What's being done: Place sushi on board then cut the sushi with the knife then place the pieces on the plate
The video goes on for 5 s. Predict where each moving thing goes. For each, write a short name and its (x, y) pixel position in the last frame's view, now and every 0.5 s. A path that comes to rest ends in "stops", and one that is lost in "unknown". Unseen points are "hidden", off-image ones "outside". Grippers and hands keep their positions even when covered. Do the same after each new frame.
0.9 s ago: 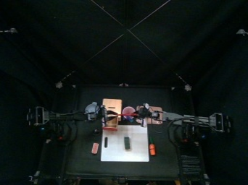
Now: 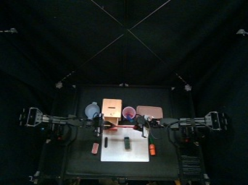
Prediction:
red knife: (124, 126) (126, 137) (128, 140) (127, 139) (127, 139) (127, 140) (127, 139) (126, 140) (125, 141) stops
robot's left gripper: (111, 124) (118, 139) (121, 140) (121, 139) (120, 139) (120, 139) (121, 139) (121, 139) (121, 142) stops
robot's right gripper: (137, 131) (140, 138) (141, 138) (141, 138) (141, 139) (140, 139) (140, 139) (140, 139) (140, 142) stops

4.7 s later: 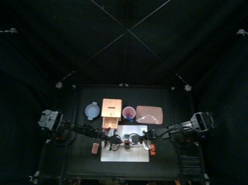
robot's left gripper: (121, 142) (121, 142) (121, 142) (120, 144) (121, 144) (121, 145) (121, 146) (121, 145) (121, 146) (121, 145) (122, 147)

